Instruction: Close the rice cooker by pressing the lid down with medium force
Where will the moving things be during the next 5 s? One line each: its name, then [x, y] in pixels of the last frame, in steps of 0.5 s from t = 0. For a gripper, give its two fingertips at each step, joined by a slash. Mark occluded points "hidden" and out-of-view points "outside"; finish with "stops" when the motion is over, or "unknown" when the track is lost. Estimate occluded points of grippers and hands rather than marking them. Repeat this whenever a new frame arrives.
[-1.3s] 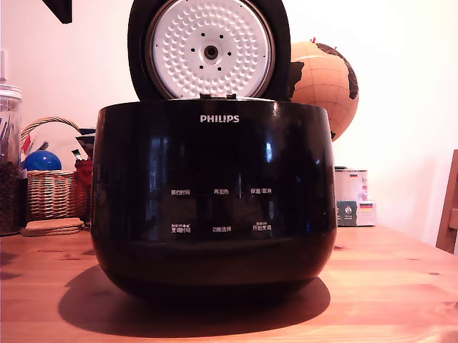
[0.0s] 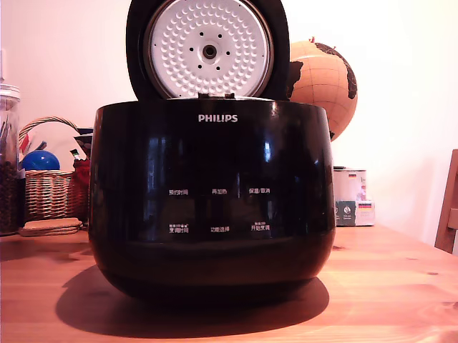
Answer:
black rice cooker lid: [208, 44] [210, 41] [211, 42] [212, 47] [215, 55] [217, 58] [218, 70] [218, 76] [218, 80] stops
black robot gripper: outside outside outside outside outside [164, 24]/[172, 22] [190, 42]/[198, 40] [197, 51]/[206, 50] [205, 58]/[214, 57] [215, 60]/[223, 59] [208, 58]/[217, 57]

